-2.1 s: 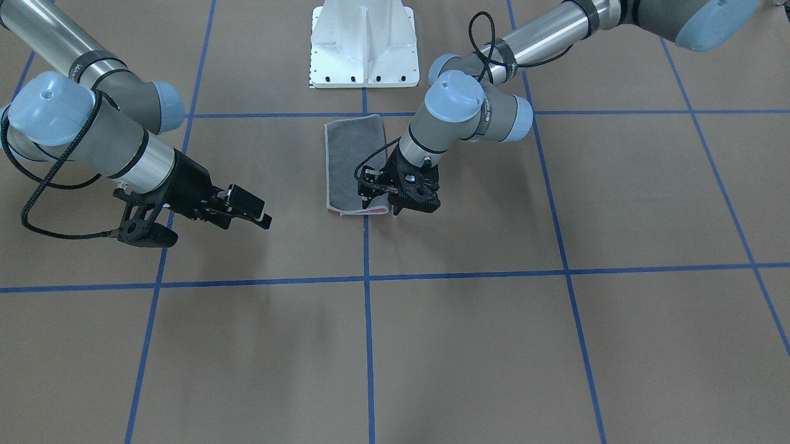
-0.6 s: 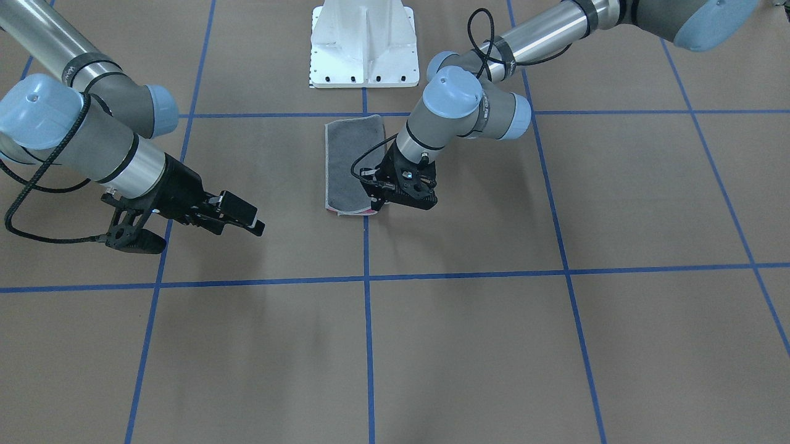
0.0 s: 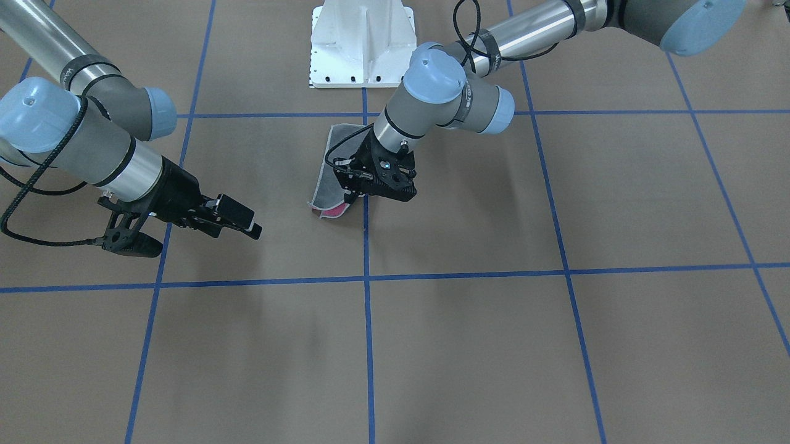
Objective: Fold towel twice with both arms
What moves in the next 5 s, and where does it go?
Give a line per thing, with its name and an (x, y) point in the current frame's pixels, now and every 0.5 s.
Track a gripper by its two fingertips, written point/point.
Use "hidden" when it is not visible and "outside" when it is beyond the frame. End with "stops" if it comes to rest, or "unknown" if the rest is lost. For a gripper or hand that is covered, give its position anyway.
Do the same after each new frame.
grey and pink towel: (346, 170) (343, 198) (350, 225) (355, 237) (357, 242) stops
robot's left gripper: (346, 202)/(345, 202) (343, 228)/(342, 228) (357, 271)/(356, 271) (369, 284)/(368, 284) (377, 292)/(376, 292) (402, 299)/(362, 297) (393, 260)/(348, 264) (397, 216)/(365, 232) (387, 196)/(358, 210) (381, 185)/(352, 197) (382, 185)/(353, 198)

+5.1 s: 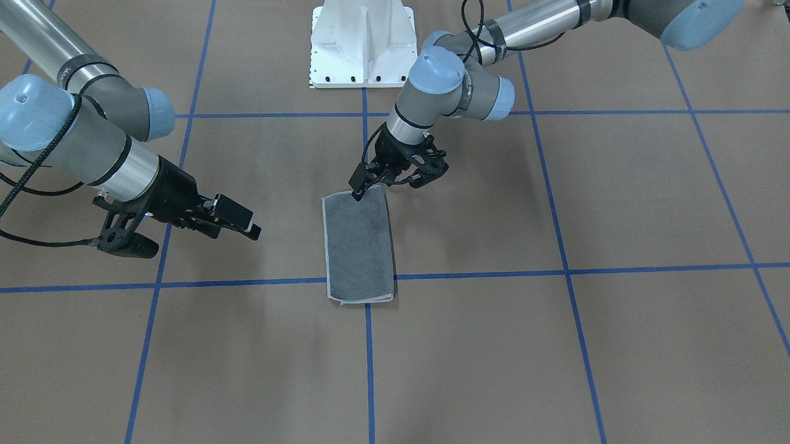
grey and pink towel: (358, 245) (358, 245) (358, 245) (360, 251) (363, 258) (366, 265) (366, 275) stops
robot's left gripper: (383, 185)/(353, 199) (380, 189)/(356, 200) (368, 194)/(361, 197) (359, 190)/(358, 191) (372, 217)/(372, 217) (367, 255)/(366, 255) (374, 277)/(373, 277) (366, 291)/(366, 291) (371, 296)/(369, 298) (396, 296)/(372, 321) (455, 283)/(430, 309)
robot's right gripper: (259, 238)/(222, 237) (258, 239)/(220, 238) (257, 240)/(219, 239) (254, 241)/(216, 240) (252, 241)/(214, 240) (252, 241)/(214, 240) (251, 241)/(213, 240) (250, 241)/(213, 240) (250, 241)/(213, 240) (255, 240)/(217, 240) (283, 239)/(243, 241)

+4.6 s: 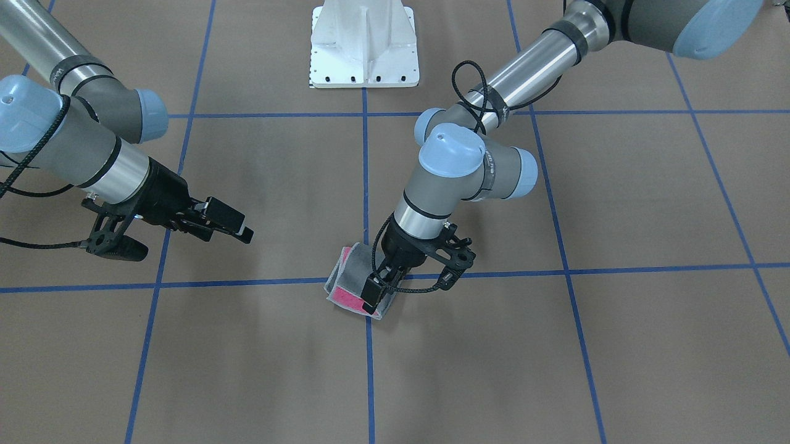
robot's left gripper: (400, 296)/(374, 323) (467, 281)/(441, 305) (553, 273)/(529, 293) (588, 272)/(565, 292) stops
robot's right gripper: (256, 240)/(218, 240) (290, 239)/(249, 242) (339, 243)/(311, 246) (372, 254)/(372, 254) (383, 271)/(383, 271) (395, 274)/(395, 274) (401, 276)/(401, 276) (394, 281)/(394, 281) (390, 287)/(390, 287) (398, 288)/(397, 288) (403, 302)/(373, 301)

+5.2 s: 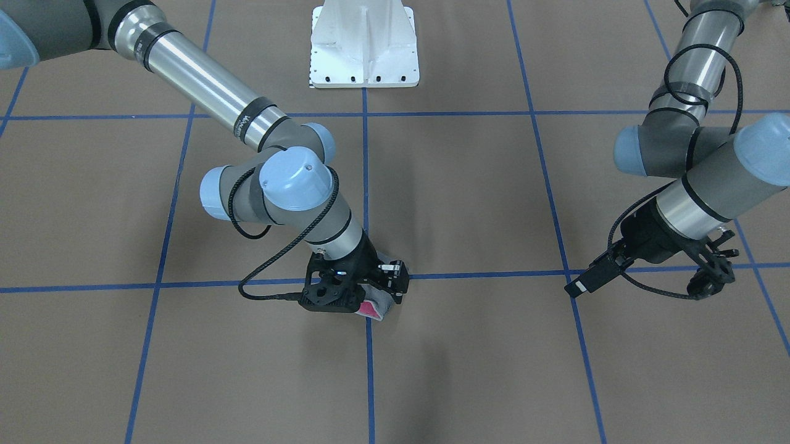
robot's right gripper: (383, 300)/(347, 301) (359, 297)/(325, 300) (358, 290)/(329, 294) (354, 288)/(325, 294) (352, 288)/(330, 293) (352, 288)/(331, 293) (352, 289)/(334, 293) (346, 291)/(341, 293) (340, 297)/(340, 297) (337, 302)/(337, 302) (352, 296)/(351, 297)

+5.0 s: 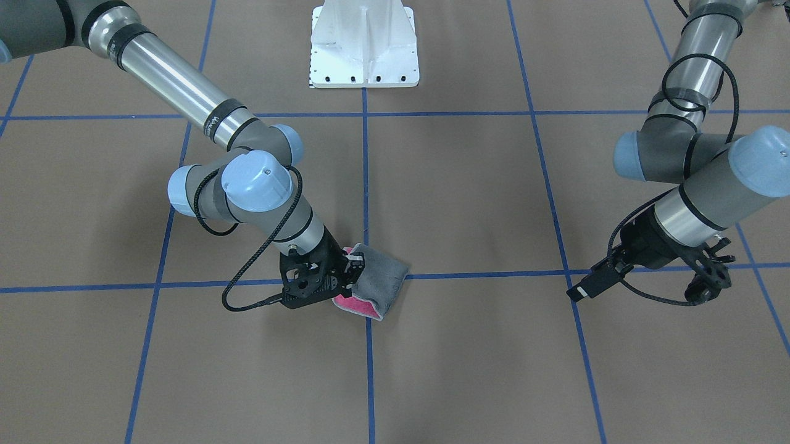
robot's left gripper: (593, 275)/(571, 297) (593, 276)/(571, 298) (593, 276)/(571, 297) (592, 276)/(571, 297) (593, 276)/(571, 297) (593, 276)/(571, 298) (593, 276)/(571, 297) (592, 276)/(570, 297) (595, 278)/(572, 299) (664, 297)/(635, 309) outside/(752, 303)
robot's right gripper: (351, 296)/(351, 297) (365, 291)/(341, 298) (364, 290)/(340, 297) (361, 291)/(338, 297) (357, 292)/(342, 297) (348, 297)/(348, 297) (343, 304)/(342, 305) (343, 305)/(338, 307) (343, 309)/(301, 321) (238, 331)/(186, 345) (82, 325)/(15, 341)

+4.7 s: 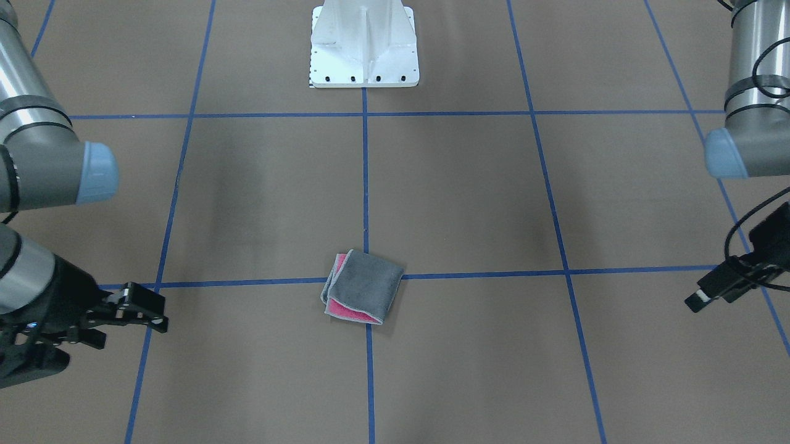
robot's left gripper: (717, 300)/(686, 308) outside outside outside outside outside outside outside outside outside outside
robot's right gripper: (178, 331)/(121, 347) (20, 315)/outside outside outside outside outside outside outside stops

